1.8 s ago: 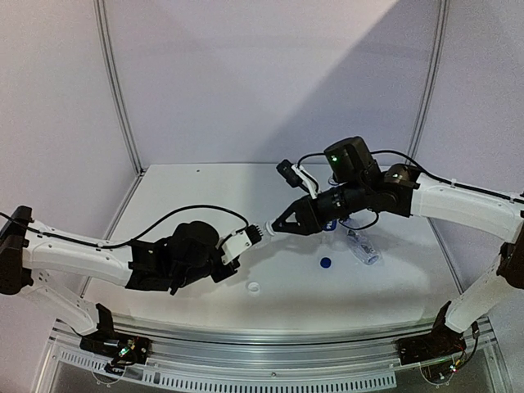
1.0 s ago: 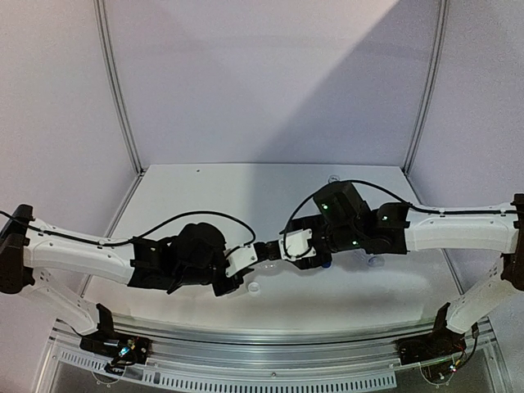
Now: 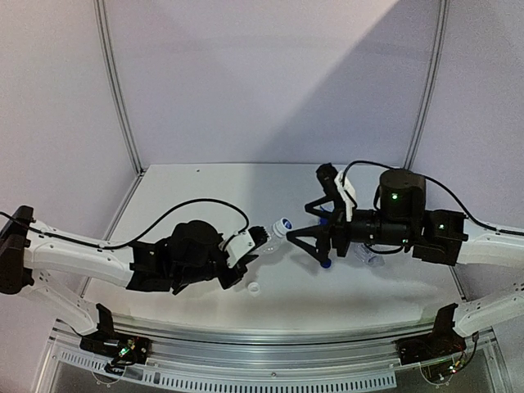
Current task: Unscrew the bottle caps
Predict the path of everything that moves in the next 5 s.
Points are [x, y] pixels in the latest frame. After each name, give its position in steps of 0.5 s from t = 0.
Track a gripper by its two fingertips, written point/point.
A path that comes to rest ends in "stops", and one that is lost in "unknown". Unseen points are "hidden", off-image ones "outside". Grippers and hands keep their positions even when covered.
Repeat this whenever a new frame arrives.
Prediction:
white bottle cap with blue top: [283, 226] [281, 224] [279, 223] [274, 224] [276, 218] [282, 217] [284, 221] [287, 228] [286, 228] [286, 229] [289, 232]
robot's left gripper: [255, 253]/[256, 256] [258, 252]/[260, 255] [260, 252]/[262, 255] [255, 252]/[257, 256] [255, 251]/[257, 254] [261, 248]/[263, 251] [260, 251]/[262, 254] [257, 256]/[259, 259] [254, 254]/[256, 257] [254, 254]/[256, 257] [262, 263]/[263, 266]
robot's right gripper: [287, 235]/[305, 208] [282, 211]/[301, 191] [272, 217]/[291, 198] [274, 217]/[292, 200] [283, 219]/[298, 201] [283, 210]/[301, 195] [294, 200]/[315, 186] [274, 217]/[288, 207] [277, 233]/[287, 226] [278, 232]/[288, 225] [286, 236]/[291, 228]

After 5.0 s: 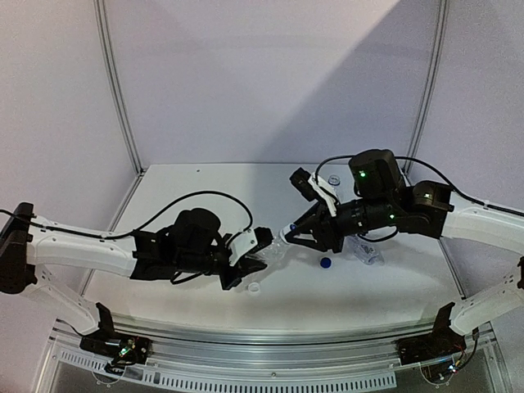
clear unlabeled plastic bottle: [253, 259] [266, 289] [268, 296] [262, 284] [253, 254] [229, 228] [168, 181] [212, 165] [221, 188] [228, 201] [231, 202]
white bottle cap with blue top: [289, 233] [306, 258] [315, 256] [318, 226] [319, 209] [315, 212] [312, 216] [309, 226] [301, 254] [296, 270] [295, 271]
robot's left gripper: [264, 264]/[265, 267] [279, 306]/[278, 308] [272, 324]/[269, 325] [266, 304]/[263, 304] [263, 274]/[260, 275] [255, 269]/[250, 270] [193, 215]/[186, 221] [235, 178]/[231, 180] [236, 209]/[232, 211] [241, 221]/[237, 223] [241, 221]/[237, 222]
robot's right gripper: [288, 236]/[292, 228] [308, 266]/[307, 254] [314, 271]/[310, 257] [314, 234]/[315, 221] [315, 211]/[320, 203] [309, 220]/[314, 214] [307, 221]/[313, 215] [305, 227]/[311, 221] [300, 266]/[306, 261] [290, 278]/[311, 261] [303, 201]/[310, 179]

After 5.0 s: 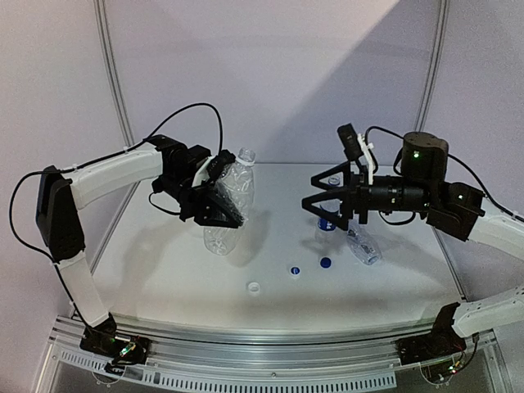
clear unlabeled plastic bottle: [231, 202] [232, 203] [232, 204] [232, 203] [250, 211] [277, 223] [288, 236] [310, 227] [301, 231] [298, 224] [296, 225]
robot's left gripper: [241, 221]/[237, 222] [242, 222]/[238, 223] [242, 222]/[239, 224] [246, 221]/[236, 224] [257, 188]/[231, 196] [194, 77]/[168, 89] [116, 93]/[136, 90] [170, 180]/[197, 183] [166, 222]/[195, 226] stops
robot's right gripper: [303, 204]/[311, 182] [266, 180]/[276, 163] [245, 168]/[255, 157] [239, 163]/[243, 159] [251, 171]/[257, 167] [278, 193]/[284, 187] [285, 204]/[292, 197] [306, 197]/[315, 190] [295, 202]/[304, 196] stops

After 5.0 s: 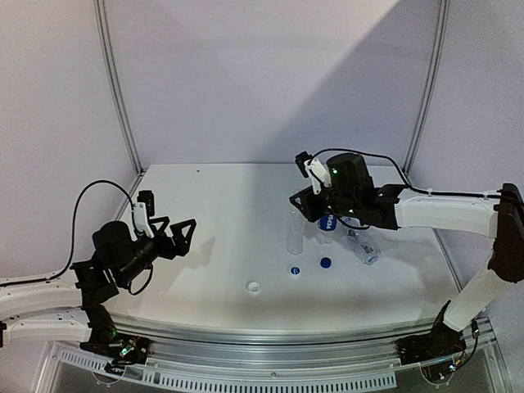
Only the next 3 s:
robot's left gripper: [169, 219]/[195, 222] [170, 219]/[195, 222] [171, 219]/[196, 223] [173, 218]/[200, 223] [172, 216]/[203, 226] [162, 208]/[192, 216] [166, 211]/[196, 220]
robot's right gripper: [293, 198]/[302, 194] [290, 203]/[302, 197] [288, 207]/[305, 198] [297, 187]/[325, 175] [347, 183]/[380, 182] [351, 190]/[385, 191] [376, 176]/[408, 184]

